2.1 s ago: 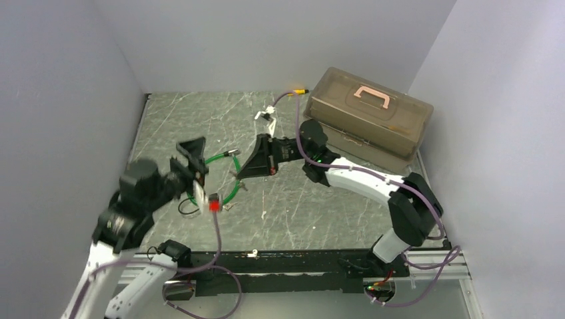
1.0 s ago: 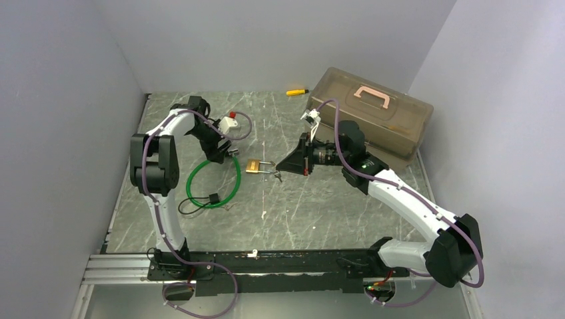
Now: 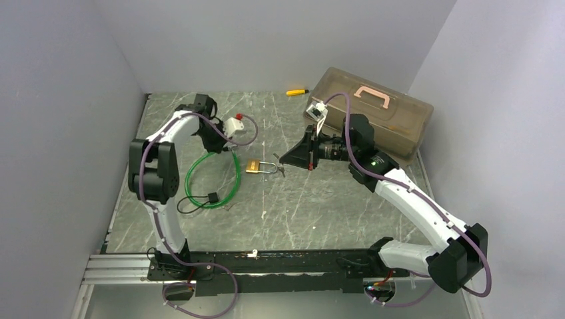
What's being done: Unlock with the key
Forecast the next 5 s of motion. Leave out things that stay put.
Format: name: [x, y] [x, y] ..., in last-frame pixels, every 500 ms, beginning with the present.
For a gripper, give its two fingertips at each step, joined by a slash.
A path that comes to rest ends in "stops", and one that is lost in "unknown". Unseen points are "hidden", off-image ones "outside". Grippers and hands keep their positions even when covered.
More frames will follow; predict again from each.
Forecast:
green cable lock: [213, 178] [214, 153] [214, 186] [214, 203] [213, 203] [212, 203] [212, 204] [211, 203] stops
silver keys on a ring: [280, 164] [284, 164] [271, 179] [266, 199] [261, 203] [258, 200] [257, 198] [256, 197] [257, 194] stops
small black loop lock: [198, 203] [236, 151] [242, 143] stops
robot's left gripper: [220, 152]/[220, 152] [214, 121]/[214, 121] [218, 155]/[218, 155] [222, 183]/[222, 183] [221, 180]/[221, 180] stops
robot's right gripper: [280, 158]/[280, 158] [284, 161]/[284, 160] [274, 167]/[274, 167] [267, 192]/[267, 192] [259, 198]/[259, 198] [253, 195]/[253, 195] [252, 194]/[252, 193] [254, 190]/[254, 190] [254, 190]/[254, 190] [252, 188]/[252, 188] [250, 188]/[250, 188]

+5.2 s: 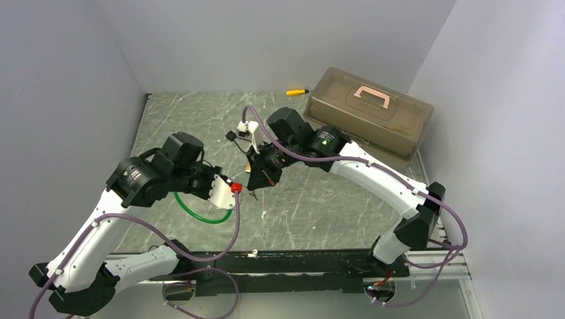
silver keys on a ring: [252, 193] [249, 195] [246, 197] [248, 196] [251, 193] [253, 189] [257, 187] [263, 189] [264, 189] [262, 191] [260, 195]
robot's left gripper: [218, 178]/[218, 178] [217, 179]/[217, 179] [216, 181]/[216, 181] [222, 179]/[222, 179] [223, 179]/[223, 179] [224, 178]/[224, 178] [226, 161]/[225, 195] [226, 168]/[229, 200] [237, 181]/[235, 195] [235, 189]/[235, 191] [231, 197]/[231, 199]
robot's right gripper: [248, 188]/[248, 188] [245, 188]/[245, 188] [241, 189]/[241, 188] [241, 183]/[247, 170] [236, 184]/[242, 172] [235, 185]/[237, 180] [240, 189]/[241, 186] [244, 184]/[245, 180] [243, 187]/[244, 182] [242, 189]/[242, 184] [258, 169]/[266, 143]

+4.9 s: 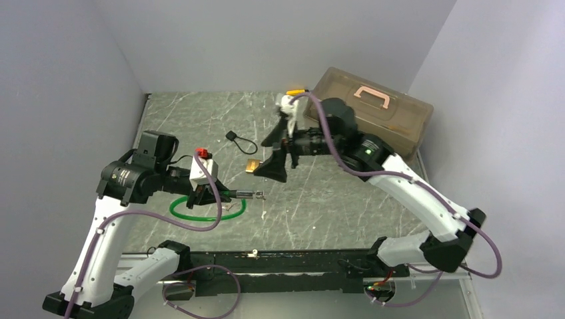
green cable lock: [210, 204] [209, 201] [208, 199] [208, 198] [208, 198] [202, 202] [196, 208] [196, 207] [199, 202] [201, 197] [198, 190]
silver keys on a ring: [260, 196] [260, 191] [260, 188] [259, 187] [257, 187] [253, 191] [248, 197] [248, 197] [252, 194] [255, 191] [251, 189]
robot's left gripper: [231, 196]/[231, 199] [230, 192]/[230, 194] [231, 189]/[231, 192] [231, 188]/[231, 191] [230, 187]/[230, 190] [227, 191]/[227, 193] [222, 197]/[222, 199] [224, 193]/[223, 196] [225, 189]/[225, 192] [225, 189]/[225, 192] [222, 185]/[222, 188]
robot's right gripper: [253, 172]/[261, 145] [271, 172]/[273, 161] [264, 185]/[262, 174] [262, 182]/[261, 180] [258, 182]/[258, 182] [253, 185]/[253, 185] [246, 195]/[246, 195] [246, 193]/[246, 188] [252, 191]/[251, 183] [252, 188]/[251, 185] [246, 182]/[246, 182]

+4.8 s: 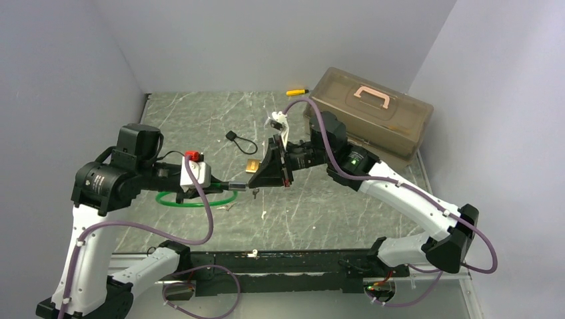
green cable lock: [199, 195] [195, 181] [187, 176] [191, 170] [201, 169] [218, 168] [222, 168] [226, 172] [220, 166] [224, 160] [212, 167]
silver keys on a ring: [252, 190] [248, 186] [245, 179] [250, 172] [251, 153] [264, 144] [266, 138] [266, 135] [253, 123] [232, 108] [220, 123]
robot's left gripper: [224, 187]/[224, 190] [218, 177]/[218, 180] [214, 166]/[214, 169] [218, 159]/[218, 162] [219, 155]/[220, 158] [235, 147]/[236, 150] [235, 145]/[235, 149] [235, 146]/[235, 148] [221, 133]/[221, 136] [208, 122]/[210, 123] [188, 135]/[190, 135]
robot's right gripper: [248, 184]/[248, 184] [242, 178]/[242, 178] [237, 173]/[237, 173] [244, 150]/[242, 157] [280, 139]/[279, 125] [265, 177]/[266, 147] [247, 168]/[247, 167] [253, 170]/[254, 168] [250, 176]/[251, 174] [258, 177]/[259, 175] [230, 172]/[232, 171]

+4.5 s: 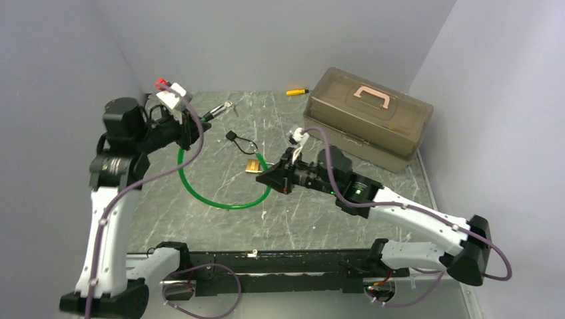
green cable lock: [224, 160] [212, 167] [200, 173] [198, 177] stops
silver keys on a ring: [231, 108] [220, 123] [209, 138] [200, 146] [186, 145] stops
robot's left gripper: [208, 122]/[210, 124] [188, 135]/[189, 136] [186, 143]/[190, 145] [181, 145]/[198, 156] [162, 145]/[186, 163] [157, 179]/[183, 197] [161, 198]/[187, 214] [164, 196]/[189, 212] [170, 183]/[194, 198] [176, 178]/[198, 191] [177, 179]/[198, 193]
robot's right gripper: [257, 177]/[258, 175] [230, 172]/[232, 171] [220, 172]/[222, 171] [222, 173]/[226, 171] [224, 164]/[245, 155] [244, 203]/[263, 189] [233, 221]/[247, 204] [218, 213]/[231, 197] [222, 207]/[234, 192] [236, 187]/[249, 176] [248, 162]/[263, 154]

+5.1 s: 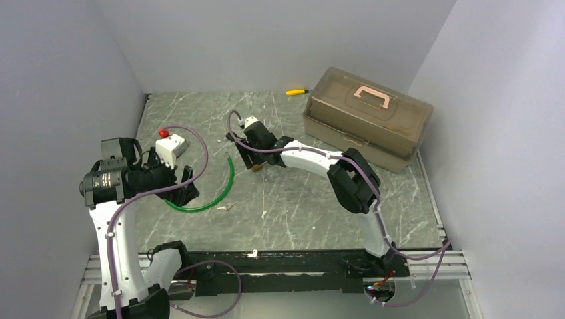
brass padlock: [261, 167] hidden hidden hidden hidden [255, 183] [255, 183] [255, 183] [255, 183] hidden hidden
small silver keys: [226, 207] [226, 207] [226, 207] [226, 207] [226, 207] hidden hidden [222, 209] [238, 212] stops
robot's left gripper: [177, 179]/[198, 193] [177, 179]/[198, 194] [177, 180]/[198, 195] [177, 183]/[198, 199] [179, 174]/[199, 186] [177, 172]/[198, 183] [176, 169]/[197, 181] [176, 169]/[197, 182] [179, 172]/[199, 185] stops
robot's right gripper: [247, 162]/[262, 154] [249, 166]/[262, 158] [246, 183]/[255, 176] [246, 196]/[260, 183] [224, 204]/[234, 189] [224, 218]/[230, 206] [223, 214]/[225, 207] [224, 210]/[224, 210] [241, 213]/[241, 213] [235, 205]/[237, 202] [237, 213]/[240, 207]

